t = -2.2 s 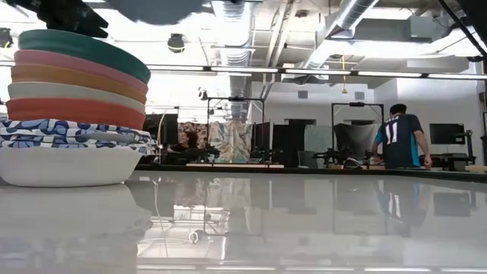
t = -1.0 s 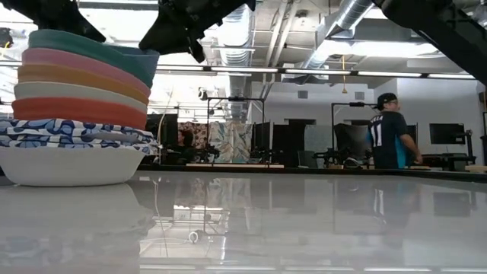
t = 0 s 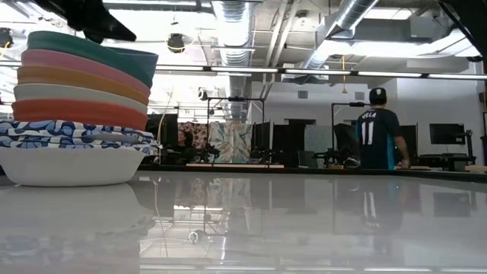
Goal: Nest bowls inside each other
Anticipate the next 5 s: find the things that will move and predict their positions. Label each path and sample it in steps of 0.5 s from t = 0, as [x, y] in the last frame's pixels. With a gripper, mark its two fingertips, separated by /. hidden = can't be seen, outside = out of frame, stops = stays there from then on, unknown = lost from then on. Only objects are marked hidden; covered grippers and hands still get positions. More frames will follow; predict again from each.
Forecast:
blue bowl: [98, 65] [94, 59] [93, 55] [92, 52] [92, 52] [92, 52] [92, 52] [93, 51] [97, 49] stops
robot's left gripper: [133, 33]/[133, 33] [141, 59]/[141, 59] [126, 63]/[126, 63] outside outside outside [89, 1]/[89, 1] [104, 7]/[104, 7] [113, 52]/[113, 52] [118, 57]/[118, 57] [115, 52]/[115, 52]
robot's right gripper: outside outside outside outside outside outside outside outside/[400, 4] [403, 27]/[392, 38] [404, 38]/[393, 47] [405, 51]/[394, 59]

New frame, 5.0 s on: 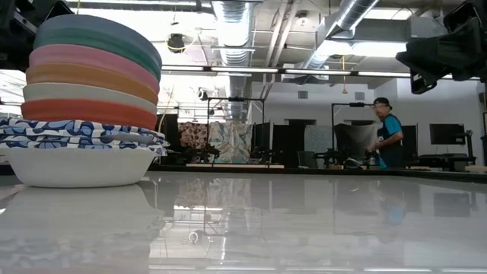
robot's left gripper: [115, 52]/[115, 52] [114, 56]/[114, 56] [114, 59]/[114, 59] [117, 67]/[117, 67] stops

